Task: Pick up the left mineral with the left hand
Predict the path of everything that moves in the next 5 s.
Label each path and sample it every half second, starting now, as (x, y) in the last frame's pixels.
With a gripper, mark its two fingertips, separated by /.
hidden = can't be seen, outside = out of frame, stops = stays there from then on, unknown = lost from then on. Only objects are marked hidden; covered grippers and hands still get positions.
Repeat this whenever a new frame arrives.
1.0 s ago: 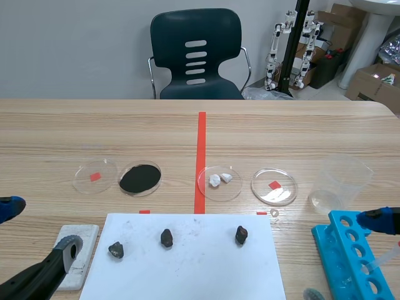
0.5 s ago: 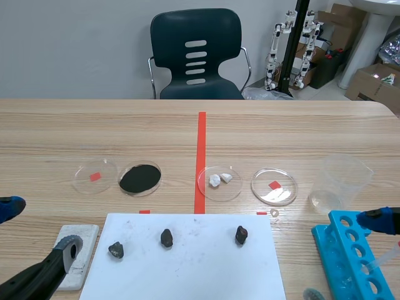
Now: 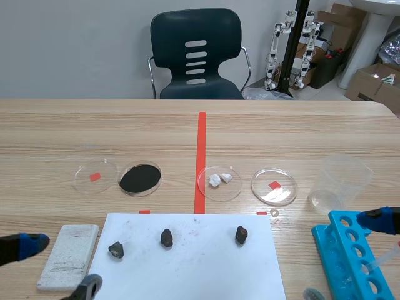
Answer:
robot's left gripper: (38, 238)/(83, 268) (82, 294)/outside (95, 281)/(147, 284) (106, 240)/(158, 238) (101, 244)/(151, 241) (110, 252)/(158, 247) (107, 244)/(153, 239) (103, 248)/(149, 244) (112, 247)/(140, 245) (121, 247)/(131, 246) (120, 247)/(130, 247)

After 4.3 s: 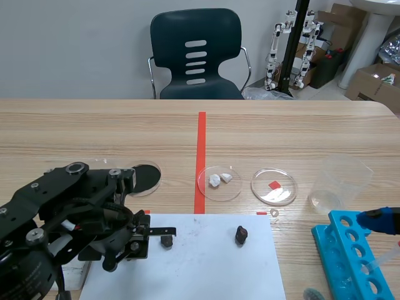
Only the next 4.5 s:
dark gray mineral: hidden hidden hidden (103, 212) (95, 210) (87, 208) stops
robot's left gripper: (120, 247)/(132, 246) (121, 247)/(131, 246) (110, 229)/(121, 228) (99, 207)/(108, 211) (81, 201)/(91, 208) (79, 203)/(89, 211) stops

